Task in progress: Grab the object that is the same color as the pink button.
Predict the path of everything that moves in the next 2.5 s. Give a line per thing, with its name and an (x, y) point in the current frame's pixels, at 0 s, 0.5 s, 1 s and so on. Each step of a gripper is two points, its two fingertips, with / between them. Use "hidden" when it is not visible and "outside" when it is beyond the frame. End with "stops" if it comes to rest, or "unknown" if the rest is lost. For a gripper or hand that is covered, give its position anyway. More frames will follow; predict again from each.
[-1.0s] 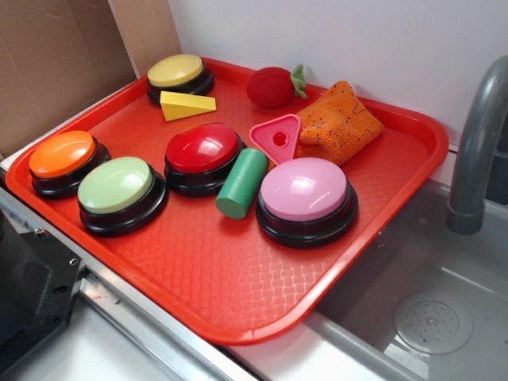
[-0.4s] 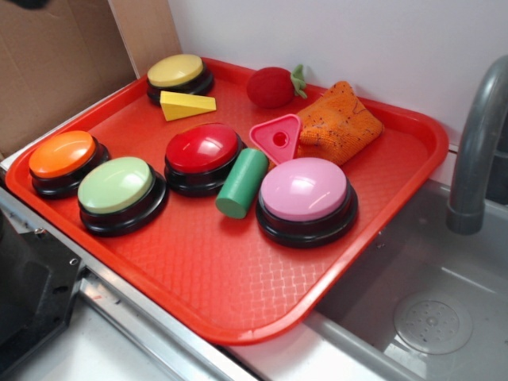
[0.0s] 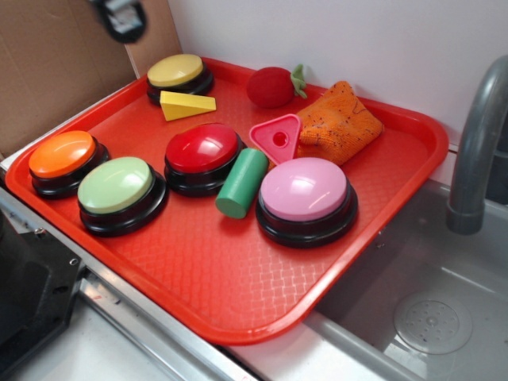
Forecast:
pink triangular block: (278, 139) (278, 139) (278, 139) (278, 139) (270, 134) (252, 120)
robot's right gripper: (113, 4)/(133, 24) (250, 73)/(250, 91) (302, 106)/(296, 125) (303, 118)/(295, 134) (298, 132)/(294, 141) (279, 117)/(279, 127)

